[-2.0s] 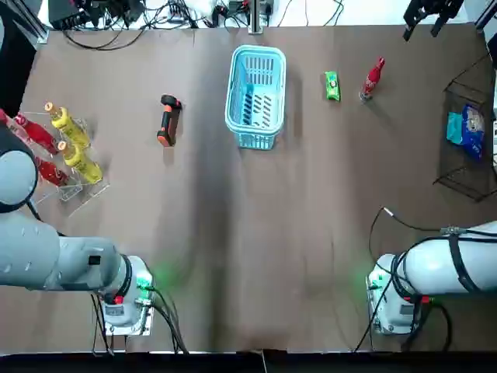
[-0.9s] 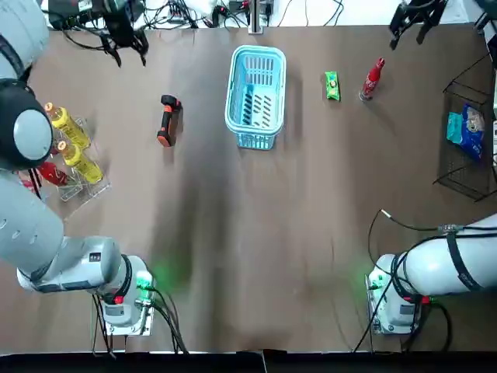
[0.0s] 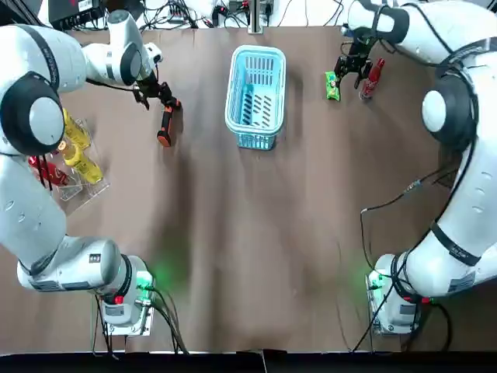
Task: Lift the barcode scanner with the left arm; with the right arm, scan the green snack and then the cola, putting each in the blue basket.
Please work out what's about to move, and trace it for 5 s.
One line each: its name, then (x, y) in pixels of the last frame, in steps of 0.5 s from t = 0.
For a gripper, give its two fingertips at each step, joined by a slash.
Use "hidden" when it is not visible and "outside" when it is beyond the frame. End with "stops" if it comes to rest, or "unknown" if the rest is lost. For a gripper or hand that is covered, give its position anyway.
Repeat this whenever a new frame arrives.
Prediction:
black and orange barcode scanner: (169, 120) (169, 120) (169, 120) (166, 120) (165, 119) (158, 103) (155, 83) (167, 68) (192, 58) (213, 41) (226, 28)
green snack pack: (332, 85) (332, 85) (332, 85) (331, 85) (331, 84) (325, 86) (319, 67) (302, 42) (279, 28) (264, 26) (260, 28)
left gripper: (148, 110)/(169, 107) (154, 117)/(175, 114) (155, 120)/(175, 117) (159, 119)/(171, 117) (160, 119)/(169, 117) (154, 102)/(164, 101) (149, 81)/(161, 80) (162, 66)/(174, 64) (186, 57)/(198, 53) (204, 41)/(217, 37) (216, 29)/(230, 24)
right gripper: (336, 85)/(356, 88) (332, 89)/(345, 94) (331, 89)/(342, 93) (328, 85)/(336, 90) (328, 83)/(334, 88) (323, 84)/(328, 90) (319, 64)/(322, 70) (302, 39)/(306, 45) (279, 26)/(283, 32) (265, 24)/(269, 30) (260, 25)/(265, 32)

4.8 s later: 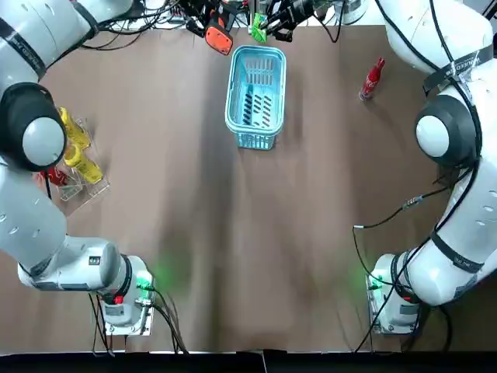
black and orange barcode scanner: (221, 28) (233, 27) (239, 29) (242, 31) (231, 32) (217, 39) (208, 48) stops
green snack pack: (259, 28) (260, 27) (261, 27) (262, 26) (262, 27) (263, 44) (263, 69) (261, 83) (255, 106) (252, 119) (252, 119)
left gripper: (211, 29)/(225, 24) (224, 29)/(238, 24) (229, 30)/(243, 25) (232, 32)/(246, 27) (222, 33)/(236, 28) (208, 40)/(222, 35) (199, 47)/(213, 44) stops
right gripper: (260, 26)/(265, 33) (261, 25)/(265, 32) (262, 25)/(266, 32) (262, 24)/(267, 31) (263, 25)/(268, 32) (263, 41)/(268, 48) (262, 62)/(269, 69) (260, 65)/(268, 73) (265, 59)/(273, 69) (300, 47)/(310, 55) (344, 45)/(355, 51)

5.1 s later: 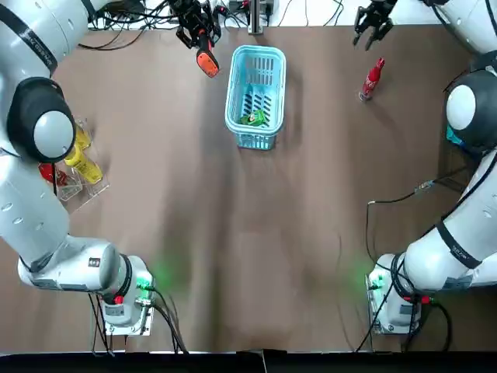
black and orange barcode scanner: (207, 49) (207, 49) (207, 49) (207, 50) (207, 50) (207, 50) (209, 44) (211, 38) (214, 35) (218, 34) (227, 37)
red cola bottle: (372, 80) (372, 80) (372, 80) (372, 80) (371, 82) (368, 87) (352, 82) (336, 77) (323, 72) (312, 67) (301, 64)
left gripper: (199, 48)/(212, 44) (199, 48)/(212, 44) (199, 49)/(212, 45) (199, 49)/(212, 45) (199, 49)/(212, 45) (199, 49)/(212, 45) (200, 44)/(213, 40) (202, 38)/(215, 34) (205, 36)/(218, 31) (208, 34)/(222, 30) (217, 38)/(231, 34)
right gripper: (354, 45)/(367, 51) (377, 51)/(393, 50) (374, 61)/(390, 60) (373, 67)/(387, 67) (375, 68)/(383, 69) (373, 72)/(381, 74) (358, 65)/(367, 67) (343, 57)/(352, 59) (333, 51)/(341, 53) (323, 45)/(331, 48) (313, 41)/(320, 44)

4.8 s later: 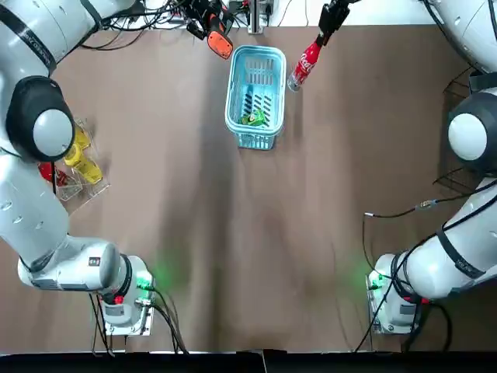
black and orange barcode scanner: (220, 33) (237, 45) (252, 55) (260, 60) (264, 62) (264, 67) (261, 69) (239, 60) (201, 59) (169, 73) (169, 94)
red cola bottle: (305, 64) (294, 63) (285, 61) (286, 61) (286, 61) (286, 61) (287, 60) (284, 60) (275, 71) (265, 91) (261, 106)
left gripper: (210, 33)/(224, 29) (228, 46)/(241, 41) (243, 57)/(257, 52) (252, 61)/(264, 55) (255, 63)/(268, 58) (255, 68)/(268, 62) (253, 69)/(266, 64) (231, 59)/(243, 55) (194, 58)/(206, 55) (163, 71)/(175, 70) (164, 94)/(175, 93)
right gripper: (318, 42)/(325, 45) (306, 40)/(313, 43) (297, 38)/(304, 41) (297, 38)/(304, 41) (297, 38)/(304, 41) (297, 38)/(304, 41) (297, 38)/(304, 41) (295, 38)/(302, 41) (283, 52)/(291, 54) (266, 75)/(275, 76) (259, 92)/(269, 93)

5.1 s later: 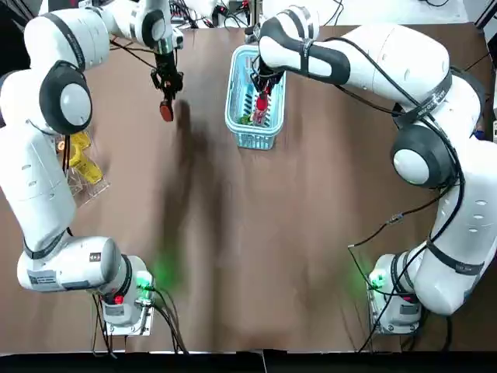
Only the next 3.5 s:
black and orange barcode scanner: (169, 96) (173, 106) stops
red cola bottle: (261, 108) (260, 114) (261, 118) stops
left gripper: (164, 97)/(175, 96) (167, 105)/(178, 105) (164, 103)/(184, 103) (150, 65)/(173, 69) (134, 44)/(159, 46) (126, 38)/(153, 40) (119, 35)/(147, 36) (113, 32)/(142, 33)
right gripper: (259, 94)/(268, 95) (258, 102)/(267, 103) (258, 110)/(268, 111) (258, 114)/(267, 115) (252, 114)/(271, 110) (288, 84)/(309, 80) (331, 50)/(352, 45) (365, 22)/(386, 18)

